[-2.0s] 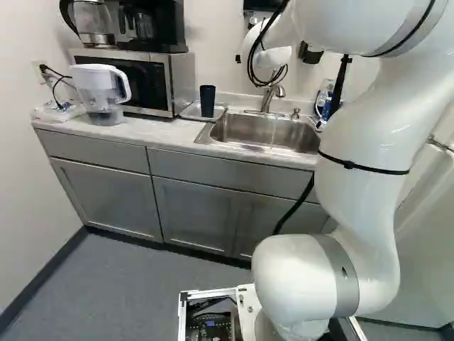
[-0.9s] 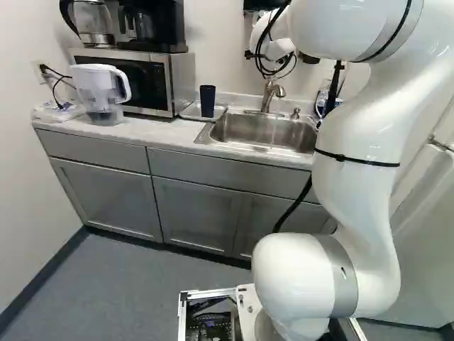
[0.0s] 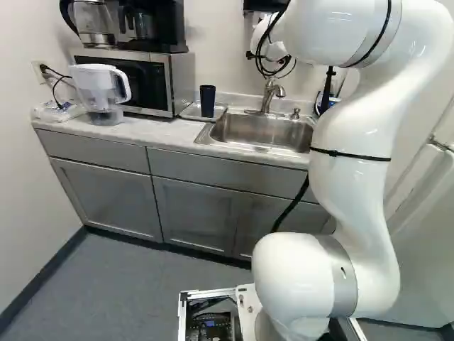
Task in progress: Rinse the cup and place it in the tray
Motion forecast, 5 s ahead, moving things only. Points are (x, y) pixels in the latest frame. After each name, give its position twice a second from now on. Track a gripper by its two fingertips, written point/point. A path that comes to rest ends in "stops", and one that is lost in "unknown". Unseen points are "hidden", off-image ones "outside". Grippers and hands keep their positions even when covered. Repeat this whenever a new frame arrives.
robot gripper: (248, 58)/(270, 73) (249, 58)/(270, 73) (250, 59)/(270, 74) (249, 61)/(270, 76) (248, 62)/(268, 78) (247, 64)/(267, 80) (247, 66)/(267, 82) (247, 69)/(267, 84) (246, 71)/(266, 85) (246, 66)/(266, 82) (244, 61)/(263, 79)

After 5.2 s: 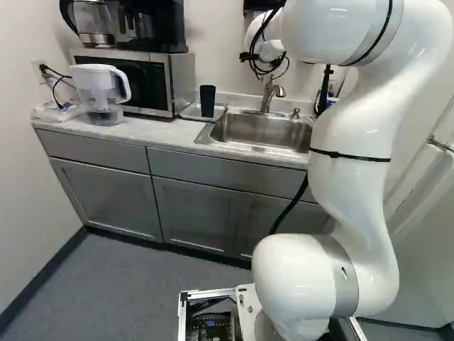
robot gripper: (242, 61)/(262, 79) (236, 62)/(258, 79) (235, 67)/(260, 82) (237, 77)/(268, 81) (242, 86)/(275, 91) (246, 91)/(280, 96) stops

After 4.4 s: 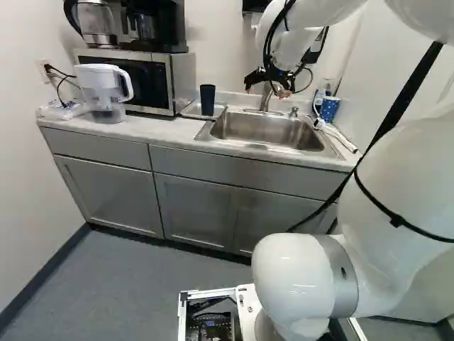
robot gripper: (248, 92)/(281, 97) (248, 92)/(281, 97) (248, 92)/(281, 97) (248, 92)/(281, 97) (247, 93)/(281, 98) (247, 94)/(280, 99) (246, 97)/(278, 104) (243, 103)/(274, 113) (240, 114)/(271, 131) (237, 127)/(270, 151) (234, 141)/(269, 171)

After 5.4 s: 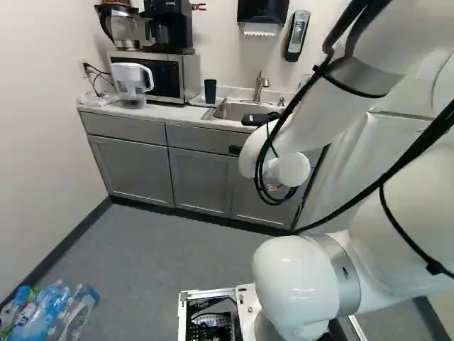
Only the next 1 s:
robot gripper: (231, 151)/(269, 188) (231, 156)/(270, 196) (231, 160)/(270, 205)

